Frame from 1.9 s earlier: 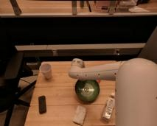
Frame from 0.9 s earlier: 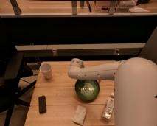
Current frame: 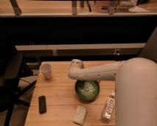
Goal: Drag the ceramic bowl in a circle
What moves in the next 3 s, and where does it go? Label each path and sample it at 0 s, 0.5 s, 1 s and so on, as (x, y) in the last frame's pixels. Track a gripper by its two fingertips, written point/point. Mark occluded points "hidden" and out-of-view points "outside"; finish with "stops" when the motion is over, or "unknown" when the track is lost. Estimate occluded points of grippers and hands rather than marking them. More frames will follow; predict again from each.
robot's right gripper: (84, 75)/(85, 77) (84, 74)/(86, 77) (85, 73)/(87, 77) (83, 72)/(86, 78) (85, 74)/(86, 76) (84, 72)/(87, 78) (83, 70)/(88, 79)

